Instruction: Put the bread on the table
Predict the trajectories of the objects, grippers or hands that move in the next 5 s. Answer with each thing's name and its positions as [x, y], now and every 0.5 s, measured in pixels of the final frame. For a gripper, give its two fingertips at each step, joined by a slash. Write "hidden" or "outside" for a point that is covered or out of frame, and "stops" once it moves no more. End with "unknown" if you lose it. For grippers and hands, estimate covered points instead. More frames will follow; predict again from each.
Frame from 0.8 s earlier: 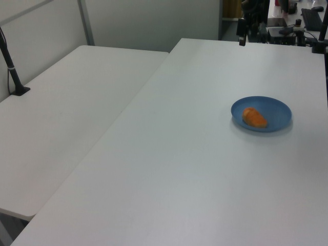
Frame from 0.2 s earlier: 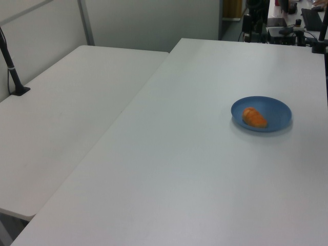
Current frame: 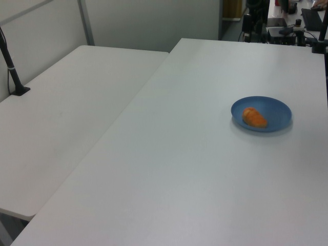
orange bread roll: [255, 118] [255, 118] [255, 118] [255, 118] [255, 118] [257, 119] [264, 94] [273, 55] [276, 41] [273, 57] [272, 68]
gripper: [257, 34]/[247, 42] [257, 40]/[248, 47] [259, 72]/[246, 81] [267, 100]/[248, 108] [263, 110]/[245, 116] [257, 118]/[252, 120] [264, 98]/[262, 99] [269, 49]/[268, 50] [278, 37]/[277, 39] [273, 56]/[273, 58] [271, 67]/[271, 72]

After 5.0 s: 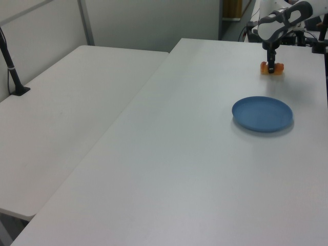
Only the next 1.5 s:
gripper: [271, 67]/[271, 72] [272, 63]/[273, 73] [267, 51]/[264, 61] [257, 38]/[250, 46]

